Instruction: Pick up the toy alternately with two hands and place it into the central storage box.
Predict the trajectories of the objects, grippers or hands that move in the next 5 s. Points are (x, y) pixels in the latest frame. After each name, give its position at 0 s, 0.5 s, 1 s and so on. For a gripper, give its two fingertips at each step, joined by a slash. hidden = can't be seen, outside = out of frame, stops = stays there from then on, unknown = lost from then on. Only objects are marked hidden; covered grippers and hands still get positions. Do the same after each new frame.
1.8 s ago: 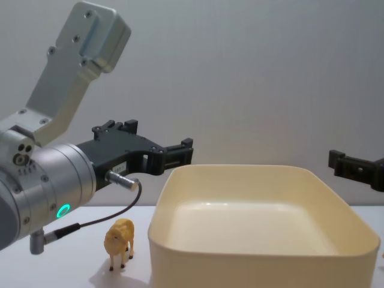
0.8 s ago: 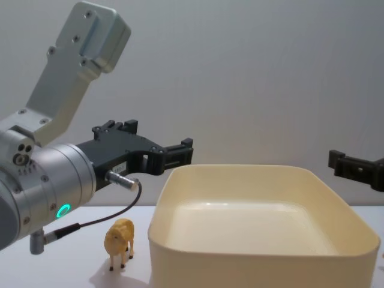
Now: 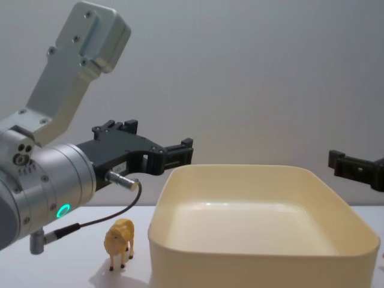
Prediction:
orange striped toy tiger: hidden hidden hidden hidden hidden hidden (383, 232) (382, 231) (383, 191) (365, 152) (303, 190)
right gripper: (332, 160)/(383, 148) (355, 164)/(383, 153) outside outside outside outside (377, 248)/(383, 240) (377, 244)/(383, 237) (377, 202)/(383, 196) (353, 159)/(366, 154) (295, 140)/(316, 135)

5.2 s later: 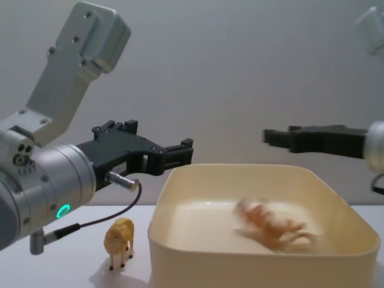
orange striped toy tiger: (271, 224) (252, 228) (244, 229) stops
right gripper: (266, 137)/(292, 133) (255, 135)/(290, 130) outside outside outside outside outside outside outside outside outside

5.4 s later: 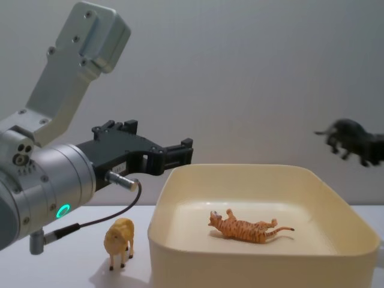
dark gray toy elephant: (349, 139) (310, 167) (271, 195) (247, 211) stops
left gripper: (133, 128)/(188, 150) (133, 128)/(188, 150) (133, 128)/(188, 150) (133, 128)/(188, 150) (133, 128)/(188, 150) (118, 130)/(175, 151) (70, 158)/(130, 179) (60, 187)/(117, 212) (67, 207)/(121, 232) (74, 220)/(127, 244) (81, 225)/(133, 246)
right gripper: (346, 143)/(360, 139) (307, 135)/(330, 131) (269, 126)/(301, 123) (262, 117)/(301, 114) (304, 110)/(346, 108) (320, 109)/(363, 107) (326, 109)/(369, 107) stops

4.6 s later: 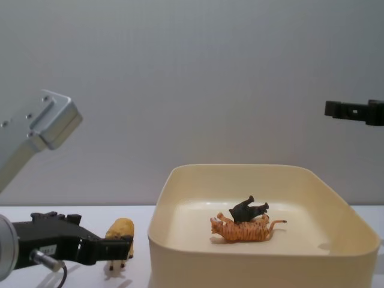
yellow toy sheep: (119, 240) (119, 240) (119, 240) (125, 239) (128, 222) (128, 180) (128, 139) (170, 113) (222, 131) (230, 198) (229, 244)
left gripper: (75, 223)/(128, 246) (83, 226)/(134, 247) (97, 232)/(142, 248) (113, 236)/(137, 245) (122, 221)/(133, 227) (122, 180)/(134, 186) (123, 140)/(134, 146) (166, 115)/(176, 120) (218, 131)/(227, 136) (230, 145)/(257, 161) (233, 154)/(273, 177)

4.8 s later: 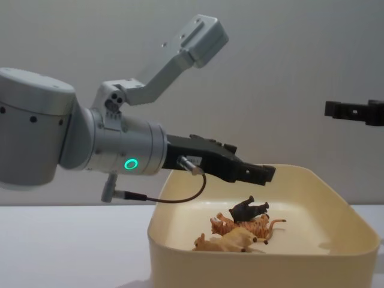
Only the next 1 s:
left gripper: (232, 152)/(271, 175) (234, 155)/(275, 180) (235, 157)/(277, 181)

